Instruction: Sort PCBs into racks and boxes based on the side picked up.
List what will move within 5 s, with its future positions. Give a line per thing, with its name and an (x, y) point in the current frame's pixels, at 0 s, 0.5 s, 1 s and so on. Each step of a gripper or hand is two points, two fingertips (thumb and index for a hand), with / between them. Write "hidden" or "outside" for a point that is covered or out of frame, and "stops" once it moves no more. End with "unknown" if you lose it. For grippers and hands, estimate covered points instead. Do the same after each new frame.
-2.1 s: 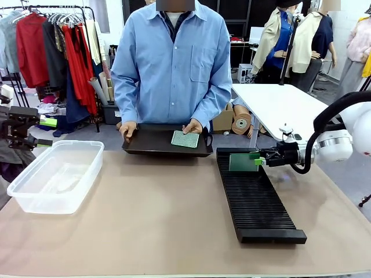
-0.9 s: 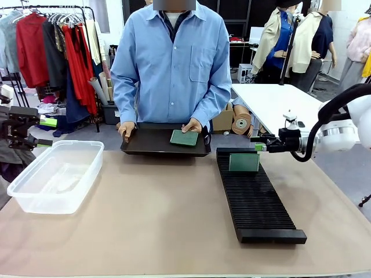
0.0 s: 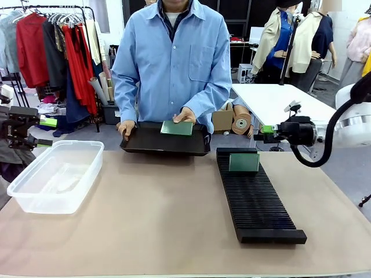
hand on the right: (174, 122)/(176, 125) (170, 120)/(171, 123) (167, 120)/(169, 123) (166, 120)/(168, 123) (165, 120)/(168, 122) (166, 120)/(168, 122) (170, 120)/(172, 123) (174, 121)/(176, 123) (175, 123)/(177, 124) (176, 123)/(179, 125) (178, 124)/(181, 125)
robot's right gripper: (253, 138)/(263, 129) (261, 141)/(272, 125) (266, 150)/(274, 132) (267, 152)/(274, 135) (267, 152)/(274, 135) (267, 152)/(274, 135) (267, 152)/(274, 135) (267, 153)/(274, 135) (265, 148)/(272, 132) (254, 143)/(261, 127) (240, 141)/(246, 125)

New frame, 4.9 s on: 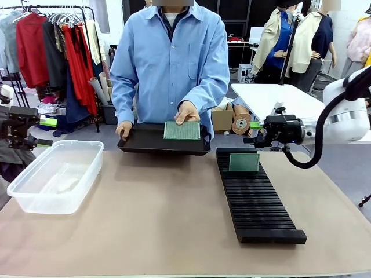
robot's right gripper: (243, 141)/(250, 125) (228, 139)/(231, 125) (217, 138)/(220, 125) (207, 135)/(210, 122) (200, 136)/(202, 123) (194, 136)/(195, 124) (192, 135)/(193, 124) (190, 132)/(190, 128) stops

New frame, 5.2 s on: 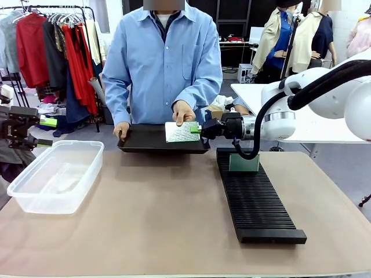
green circuit board: (183, 131) (183, 131) (183, 131) (183, 131) (184, 131) (193, 131) (216, 134) (232, 144) (240, 158) (248, 171) (255, 176)
hand on the right: (179, 125)/(180, 126) (190, 130)/(190, 134) (202, 135)/(200, 142) (205, 136)/(203, 144) (206, 136)/(203, 144) (208, 136)/(205, 143) (212, 136)/(208, 142) (215, 137)/(209, 144) stops
robot's right gripper: (190, 130)/(190, 130) (190, 130)/(190, 130) (190, 130)/(190, 130) (190, 130)/(190, 130) (190, 130)/(190, 130) (201, 127)/(201, 127) (223, 132)/(223, 132) (242, 140)/(242, 140) (254, 153)/(254, 153) (258, 170)/(259, 170) (265, 174)/(265, 174)

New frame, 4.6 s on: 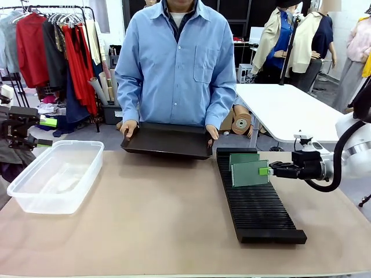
green circuit board: (250, 174) (257, 176) (261, 181) (259, 184) (259, 185) (258, 188) stops
robot's right gripper: (259, 171)/(259, 172) (266, 174)/(266, 175) (269, 179)/(269, 180) (267, 183)/(268, 183) (267, 184)/(267, 184) (266, 186)/(266, 186) stops

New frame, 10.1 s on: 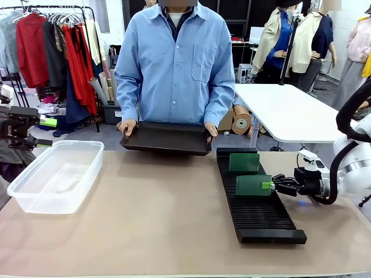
robot's right gripper: (261, 185)/(262, 185) (262, 181)/(265, 185) (263, 177)/(270, 185) (263, 177)/(271, 186) (263, 177)/(271, 186) (263, 177)/(271, 186) (263, 171)/(272, 180) (263, 150)/(274, 153) (268, 151)/(280, 138) (273, 154)/(282, 136) (274, 155)/(283, 136)

